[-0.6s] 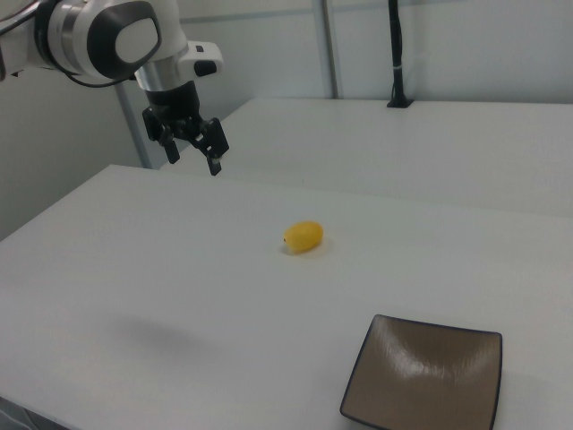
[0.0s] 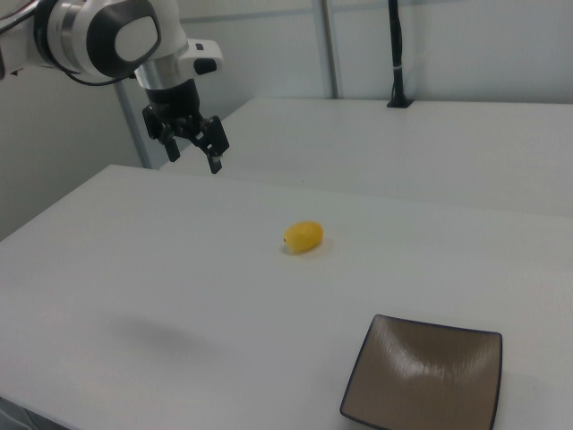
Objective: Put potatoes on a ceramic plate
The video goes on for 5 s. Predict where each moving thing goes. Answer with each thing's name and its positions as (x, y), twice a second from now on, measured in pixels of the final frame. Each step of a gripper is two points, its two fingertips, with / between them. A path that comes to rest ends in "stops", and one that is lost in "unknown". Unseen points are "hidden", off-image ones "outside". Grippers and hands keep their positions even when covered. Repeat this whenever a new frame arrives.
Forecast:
yellow potato: (304, 236) (304, 236) (304, 236) (304, 236) (304, 236) (304, 236) (304, 236) (299, 220) (293, 197) (287, 175) (293, 178)
gripper: (217, 171)/(179, 160) (227, 167)/(193, 154) (245, 171)/(221, 154) (268, 193)/(249, 177) (294, 202)/(273, 187) (313, 218)/(292, 204) (317, 236)/(296, 223) (316, 248)/(296, 236) (313, 242)/(298, 233) (304, 200)/(290, 191) (273, 169)/(255, 158)

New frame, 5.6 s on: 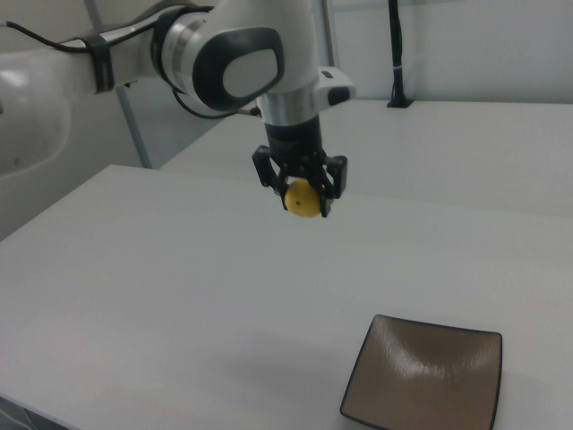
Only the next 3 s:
yellow potato: (304, 197) (356, 268) (388, 327) (397, 358) (403, 369) (408, 380) (412, 387)
gripper: (325, 214)/(292, 208) (381, 278)/(344, 275) (414, 346)/(376, 347) (424, 366)/(381, 367) (424, 328)/(366, 328) (294, 207)/(241, 199) (197, 166)/(158, 153)

